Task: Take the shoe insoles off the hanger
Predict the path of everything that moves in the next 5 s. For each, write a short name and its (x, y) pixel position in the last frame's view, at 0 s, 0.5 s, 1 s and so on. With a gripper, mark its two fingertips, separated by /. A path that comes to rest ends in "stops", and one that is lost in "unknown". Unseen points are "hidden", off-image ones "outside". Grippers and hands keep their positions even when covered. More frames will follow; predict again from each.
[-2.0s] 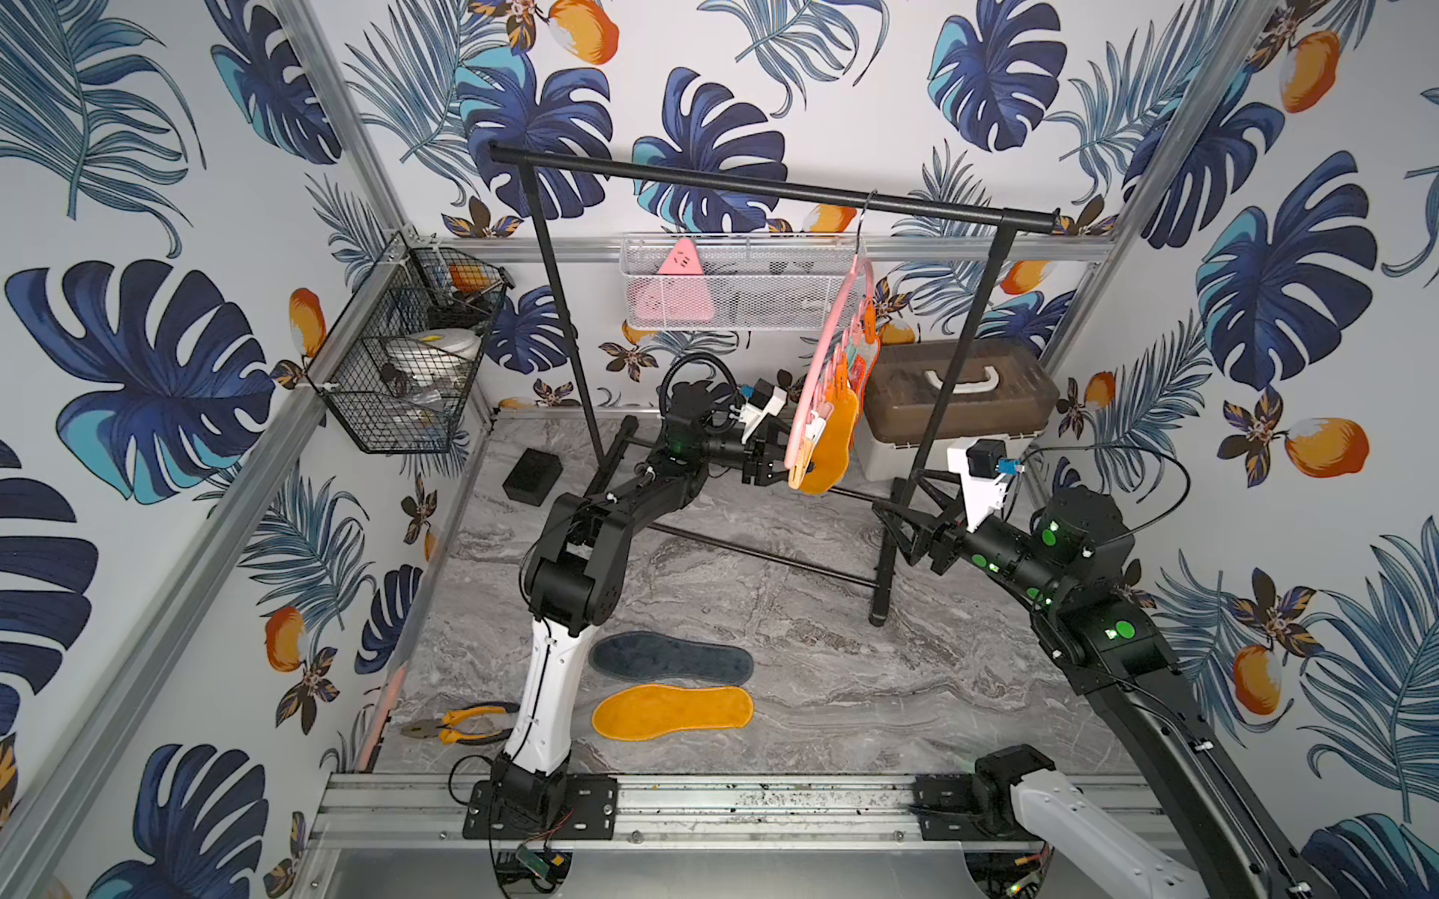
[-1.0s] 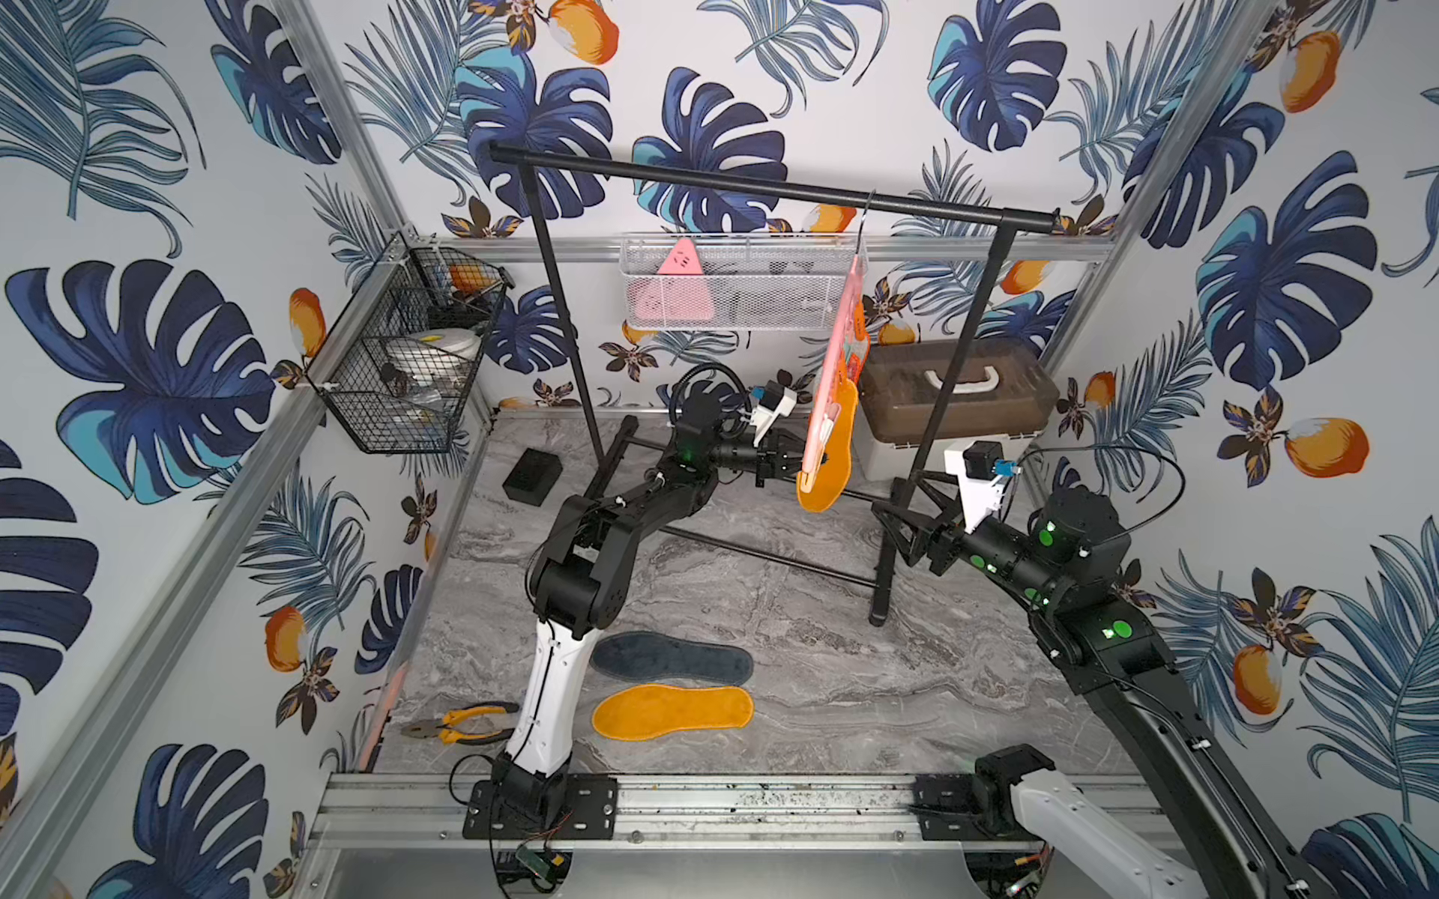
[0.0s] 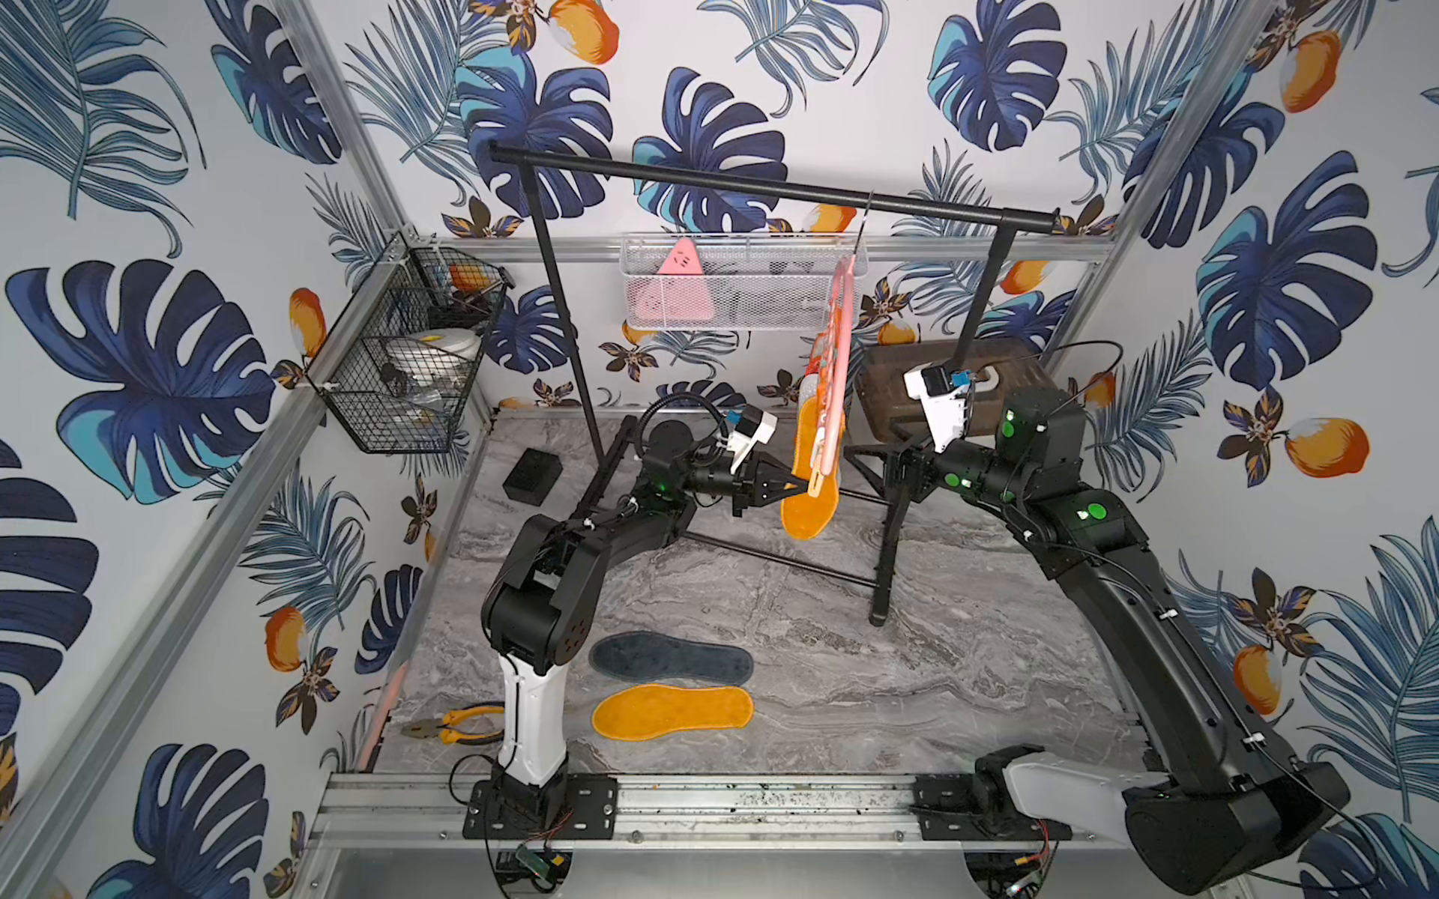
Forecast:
orange insole with pale underside: (812, 461) (807, 470) (805, 478) (805, 483) stops
pink clip hanger: (832, 371) (835, 369) (833, 369) (827, 369) (815, 367) (807, 363) (804, 360) (813, 362) (820, 364) stops
red insole: (818, 396) (813, 398) hidden hidden (841, 427) (847, 432) (854, 436) (849, 426) (839, 423) hidden hidden
robot's left gripper: (809, 484)/(809, 486) (805, 493)/(805, 494) (800, 503)/(800, 505) stops
robot's right gripper: (846, 450)/(884, 423) (829, 434)/(859, 425) (825, 420)/(849, 415) (824, 411)/(843, 408) (824, 412)/(836, 411) (820, 405)/(828, 404) (817, 396)/(822, 400) (818, 389)/(822, 392) stops

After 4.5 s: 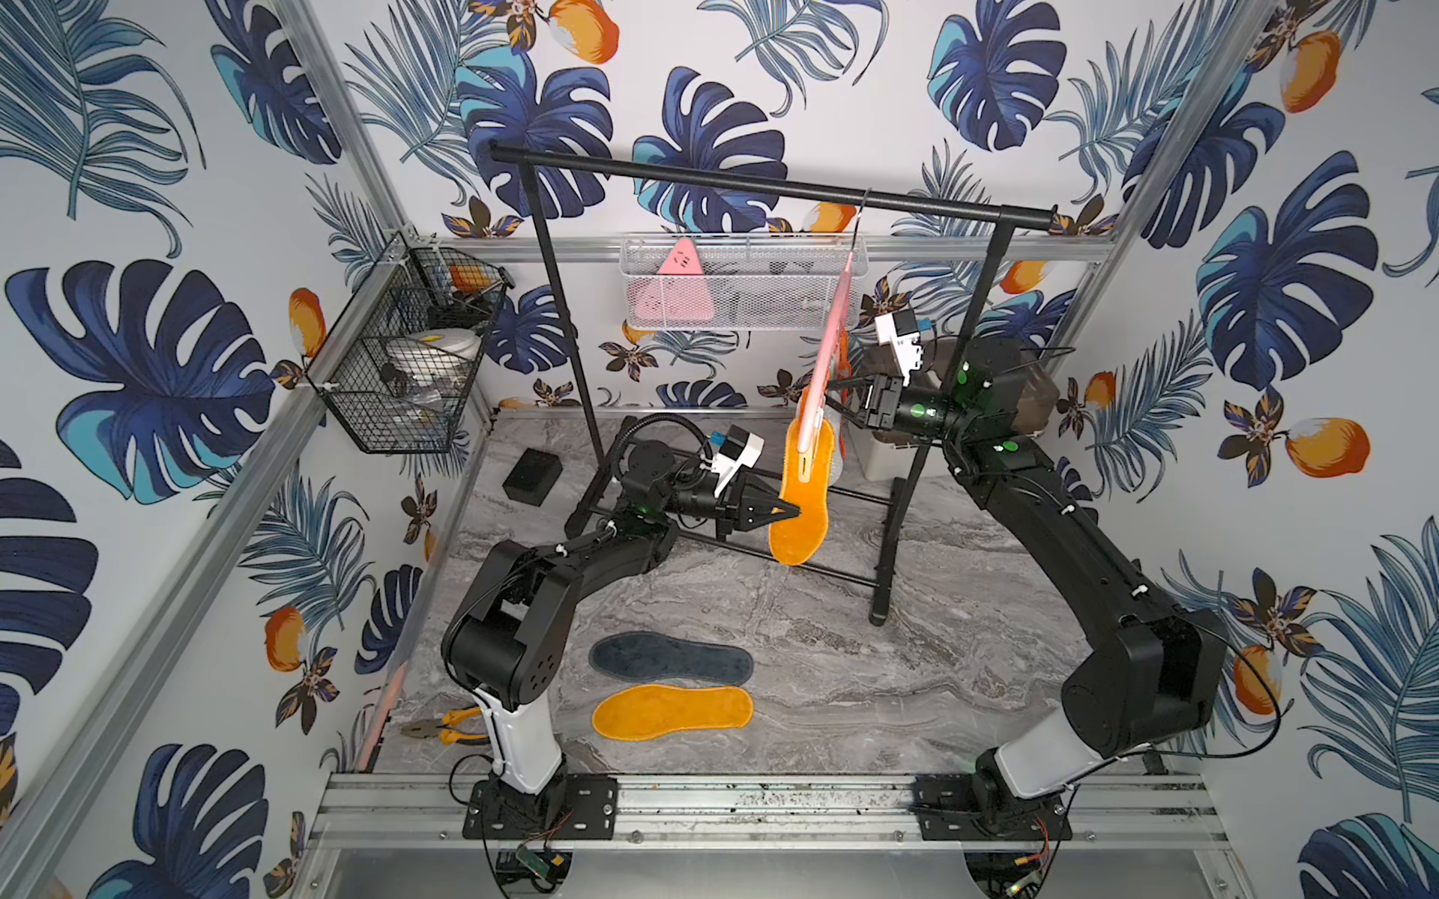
orange insole with pale underside: (803, 488) (803, 490) (780, 526) (758, 561) (721, 573) (685, 581) (652, 586) (631, 596) stops
robot's left gripper: (798, 509)/(798, 511) (797, 511)/(797, 513) (797, 533)/(797, 535) (760, 590)/(760, 592) (713, 581)/(714, 584) (673, 595)/(673, 599) (646, 588)/(647, 592) (622, 590)/(623, 595) (614, 593)/(616, 603) (614, 582)/(621, 608) (618, 579)/(629, 613)
robot's right gripper: (814, 389)/(816, 391) (816, 388)/(818, 389) (817, 391)/(820, 392) (817, 396)/(823, 397) (826, 421)/(838, 420) (856, 479)/(872, 470) (865, 518)/(881, 506) (872, 520)/(889, 506) (872, 515)/(888, 503) (866, 519)/(882, 508) (859, 520)/(876, 512)

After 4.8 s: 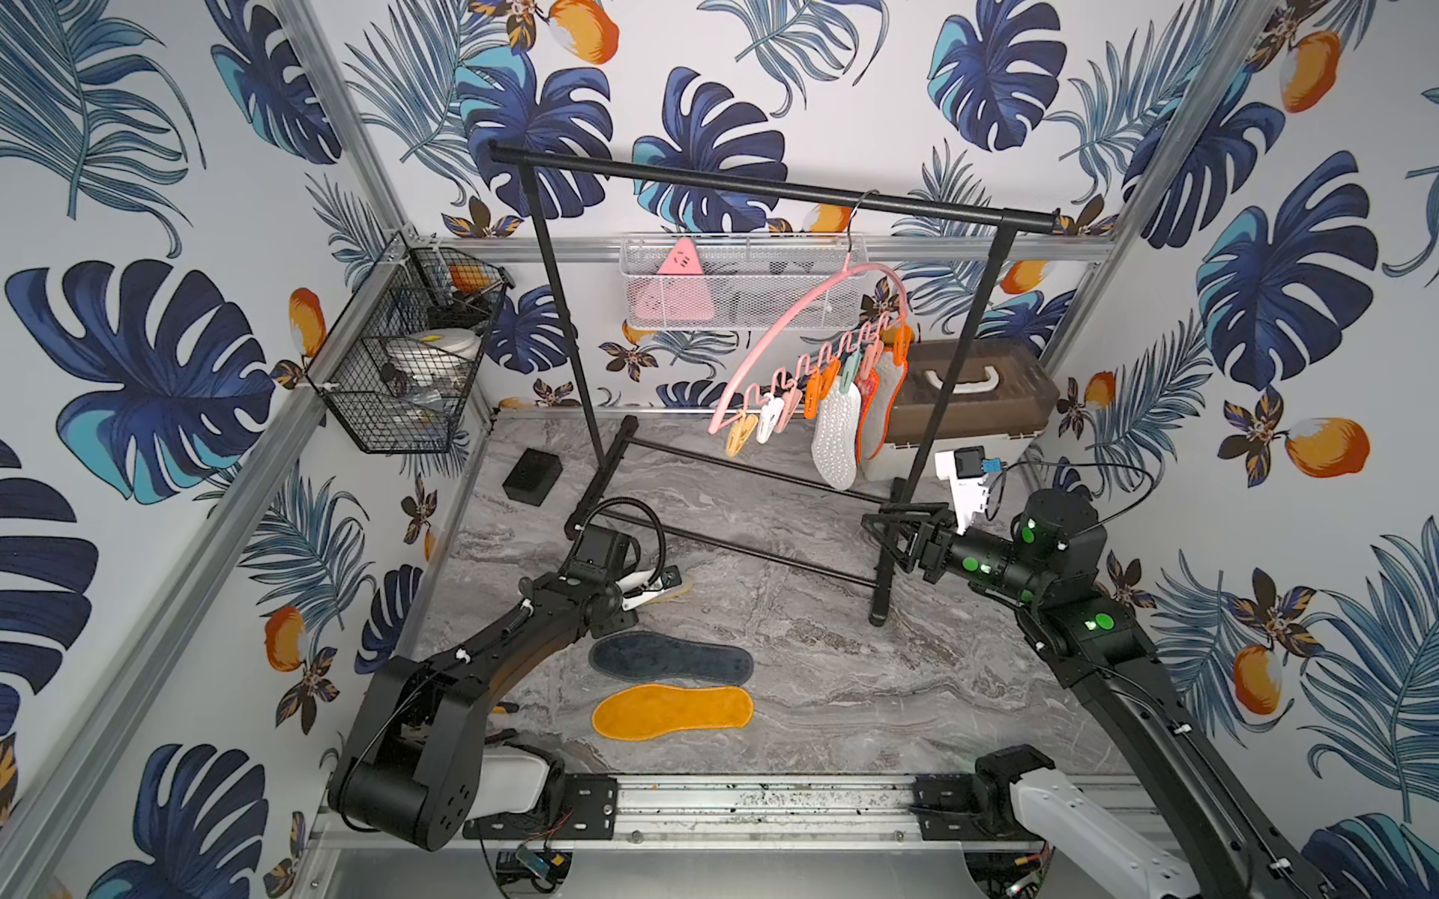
robot's left gripper: (616, 583)/(624, 613) (625, 577)/(638, 611) (622, 599)/(637, 633) (613, 605)/(633, 638) (596, 578)/(632, 631) (633, 517)/(665, 585) (678, 422)/(717, 462) (687, 410)/(728, 453) (689, 501)/(724, 537) (742, 489)/(764, 530) (783, 455)/(799, 489)
robot's right gripper: (863, 519)/(880, 510) (857, 524)/(874, 516) (854, 554)/(874, 546) (838, 584)/(874, 578) (867, 555)/(911, 565) (886, 535)/(939, 544) (894, 517)/(951, 528) (883, 492)/(937, 488) (880, 483)/(930, 463) (847, 500)/(884, 469) (862, 509)/(902, 477)

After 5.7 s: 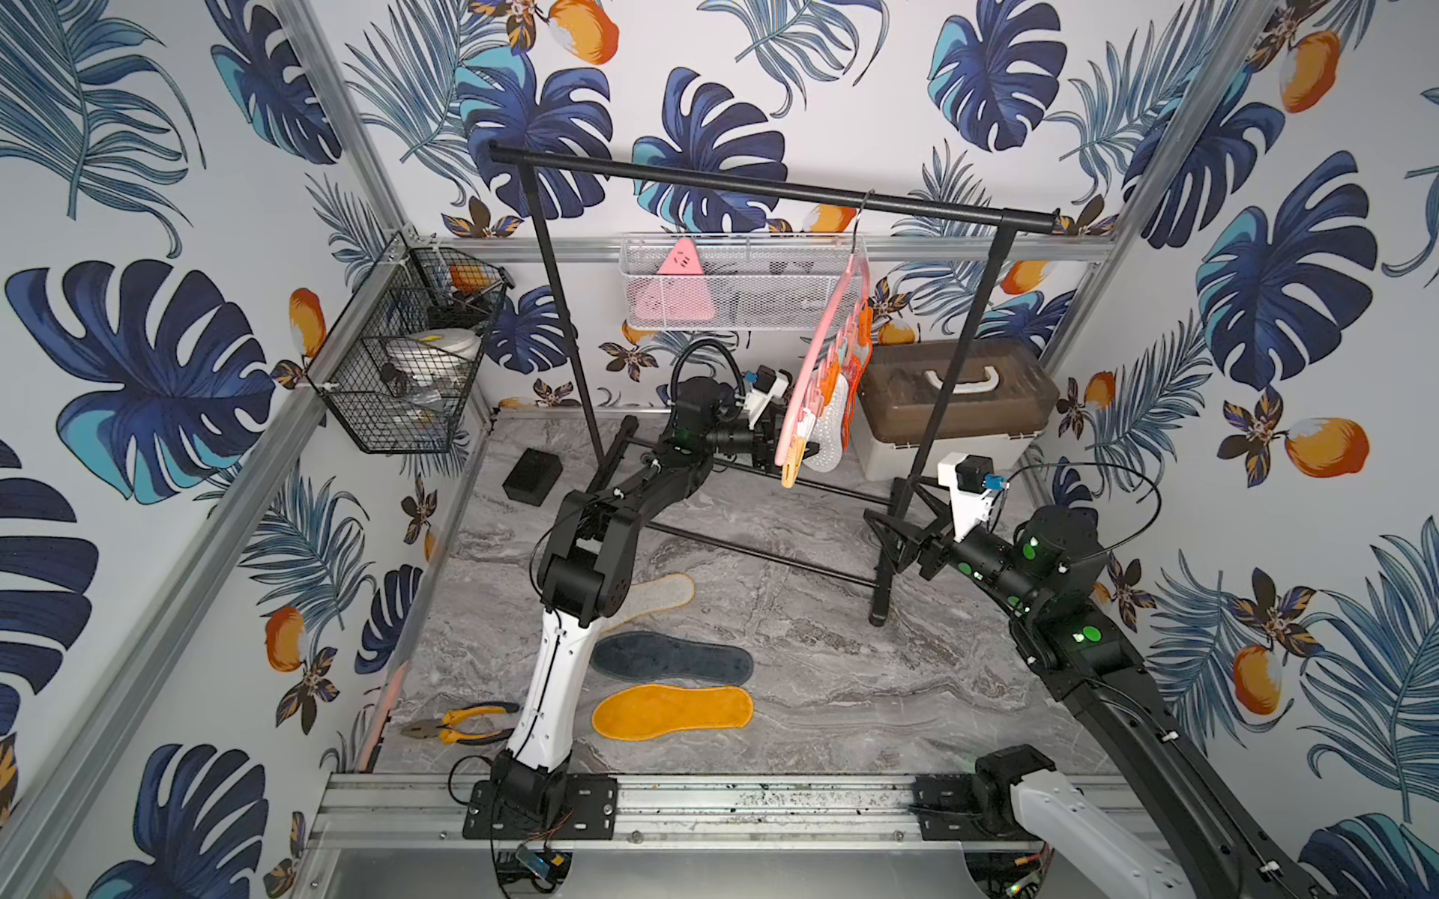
white insole: (827, 423) (833, 434) (823, 446) (809, 458) (801, 470) (799, 474) (792, 474) (784, 474) (773, 472) stops
pink clip hanger: (827, 364) (833, 366) (826, 366) (816, 366) (832, 366) (858, 362) stops
red insole: (848, 400) hidden hidden (798, 398) (778, 407) stops
robot's left gripper: (810, 424)/(818, 448) (822, 436)/(823, 444) (819, 443)/(820, 445) (797, 445)/(797, 447) (791, 461)/(792, 463) (790, 467)/(791, 469) (786, 472)/(787, 474) (780, 474)/(781, 476) (768, 468)/(770, 471) stops
robot's right gripper: (866, 512)/(907, 480) (867, 513)/(908, 480) (866, 512)/(907, 480) (859, 487)/(899, 458) (858, 477)/(897, 449) (870, 466)/(912, 437) (897, 479)/(947, 459) (882, 499)/(921, 474) (848, 470)/(887, 454) (806, 499)/(843, 469) (822, 545)/(861, 512)

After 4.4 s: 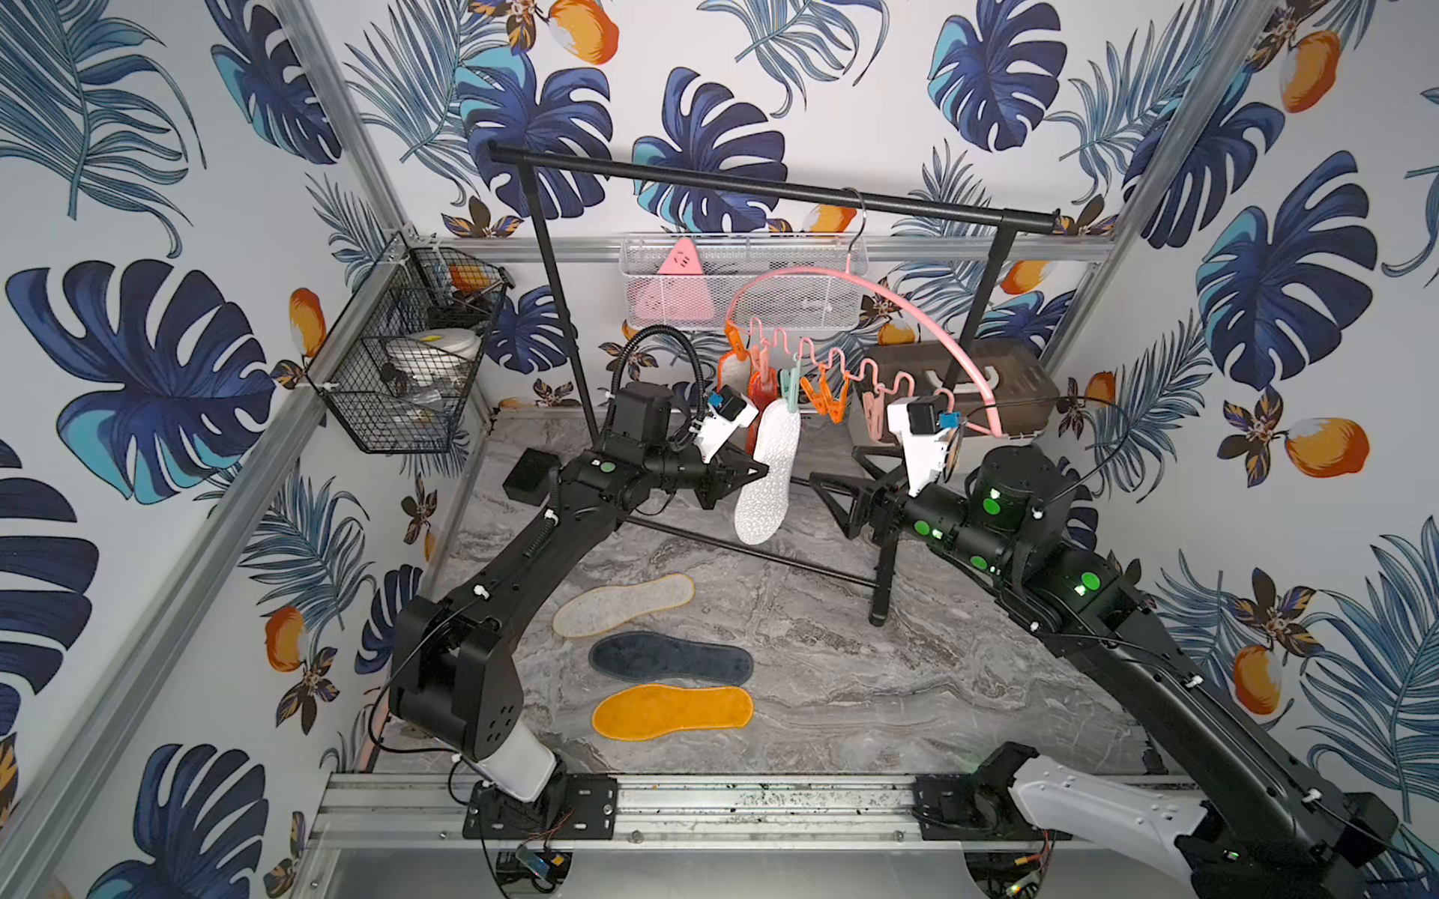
white insole: (769, 472) (771, 468) (785, 456) (800, 452) (806, 450) (812, 455) (817, 462) (823, 470) stops
pink clip hanger: (857, 355) (866, 357) (877, 360) (884, 358) (873, 361) (856, 362) (838, 363) (821, 364) stops
red insole: (762, 409) (770, 402) (785, 398) (796, 394) (800, 393) (816, 401) (835, 411) (854, 420) hidden (861, 423) (845, 409)
grey insole with orange rim: (735, 393) (746, 391) (764, 393) (779, 390) (793, 383) (815, 386) (839, 391) (863, 396) hidden (872, 396) hidden
robot's left gripper: (765, 468)/(767, 471) (767, 465)/(769, 468) (780, 453)/(782, 456) (796, 447)/(798, 450) (801, 445)/(803, 448) (810, 449)/(812, 452) stops
robot's right gripper: (812, 476)/(853, 452) (816, 547)/(855, 512) (855, 529)/(892, 510) (891, 475)/(934, 469) (925, 445)/(974, 443) (915, 424)/(950, 404) (880, 417)/(909, 403) (866, 402)/(889, 396) (836, 394)/(861, 385) (813, 394)/(841, 378) (841, 394)/(871, 384)

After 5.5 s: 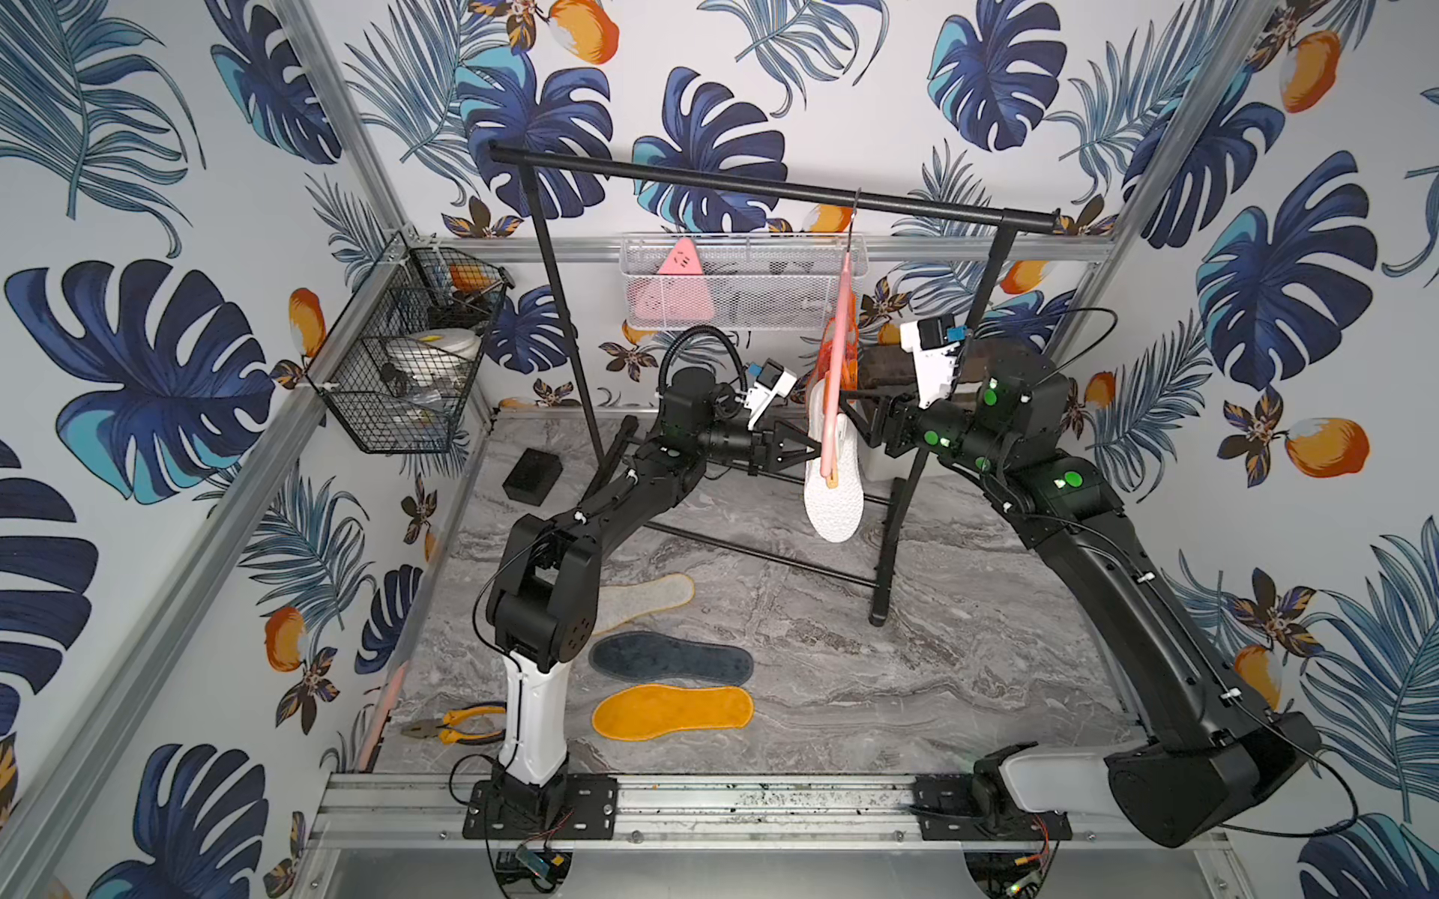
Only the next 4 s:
pink clip hanger: (834, 364) (825, 362) (826, 362) (827, 364) (819, 360) (811, 357) (801, 351) stops

